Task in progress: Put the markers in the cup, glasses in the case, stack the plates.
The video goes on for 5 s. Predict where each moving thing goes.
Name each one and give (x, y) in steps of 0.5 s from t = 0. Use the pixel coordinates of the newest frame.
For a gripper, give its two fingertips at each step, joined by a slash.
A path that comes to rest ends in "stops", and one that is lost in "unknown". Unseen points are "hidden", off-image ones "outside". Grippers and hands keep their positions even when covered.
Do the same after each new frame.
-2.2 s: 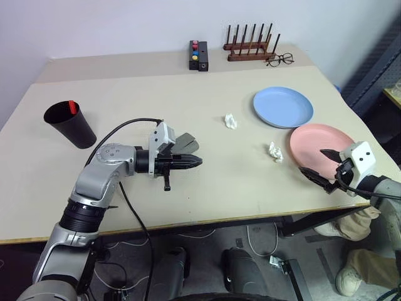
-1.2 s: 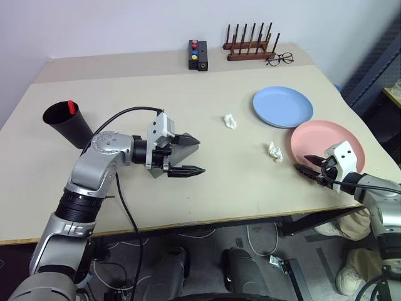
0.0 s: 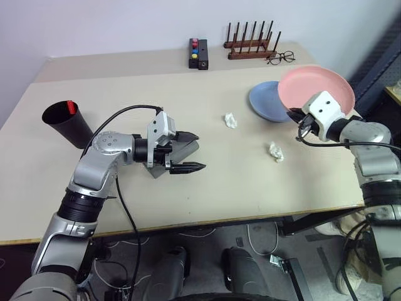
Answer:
pink plate: (316, 92) (292, 96) (281, 100) (275, 102) (272, 103) (270, 103) (270, 100) (273, 96) (273, 96) (275, 96) (278, 97)
left gripper: (199, 138)/(206, 166) (189, 140)/(199, 167) (182, 141)/(195, 166) (178, 142)/(193, 167) (175, 144)/(191, 168) (172, 142)/(189, 166) (170, 141)/(189, 165) (174, 141)/(192, 165) (184, 142)/(197, 167) (186, 144)/(198, 169) (187, 145)/(198, 170)
right gripper: (289, 108)/(286, 112) (270, 109)/(268, 113) (263, 109)/(257, 114) (262, 105)/(252, 113) (262, 96)/(246, 108) (256, 96)/(242, 115) (266, 90)/(254, 105) (280, 98)/(271, 106) (291, 129)/(277, 148) (284, 138)/(271, 156) (275, 142)/(262, 159)

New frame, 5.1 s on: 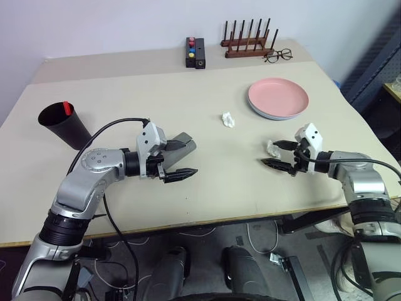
larger crumpled white tissue: (274, 150) (274, 142) (289, 87) (284, 96) (280, 104) stops
left gripper: (187, 145)/(198, 170) (185, 146)/(197, 172) (182, 144)/(196, 169) (175, 143)/(191, 167) (172, 143)/(189, 166) (169, 141)/(187, 163) (159, 141)/(179, 162) (149, 143)/(171, 163) stops
right gripper: (273, 143)/(261, 160) (276, 139)/(268, 143) (286, 87)/(284, 90) (283, 90)/(272, 94) (265, 99)/(248, 107) (240, 112)/(222, 124) (232, 112)/(215, 124) (228, 115)/(213, 125) (224, 119)/(219, 123) (224, 119)/(221, 122) (228, 117)/(226, 120)

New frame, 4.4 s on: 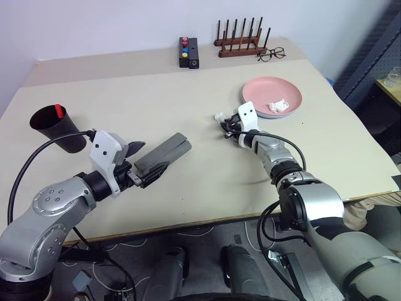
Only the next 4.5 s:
pink plate: (273, 96) (273, 96) (273, 96) (273, 96) (273, 96) (276, 97) (280, 99) stops
larger crumpled white tissue: (279, 106) (279, 106) hidden (279, 106) (279, 106) (282, 108) (286, 109) stops
smaller crumpled white tissue: (221, 119) (224, 117) (259, 75) (283, 74) (254, 98) (257, 99) (261, 101) stops
left gripper: (145, 142)/(169, 162) (147, 142)/(171, 162) (152, 142)/(175, 161) (154, 139)/(177, 159) (151, 136)/(175, 155) (137, 150)/(160, 170) (122, 165)/(145, 184) (118, 167)/(141, 186) (119, 165)/(143, 183) (121, 163)/(145, 180)
right gripper: (223, 119)/(220, 123) (227, 118)/(225, 121) (261, 78)/(259, 82) (284, 78)/(281, 81) (283, 84)/(269, 88) (291, 108)/(277, 119) (299, 133)/(285, 149) (305, 143)/(290, 161) (310, 144)/(293, 160) (315, 145)/(296, 158)

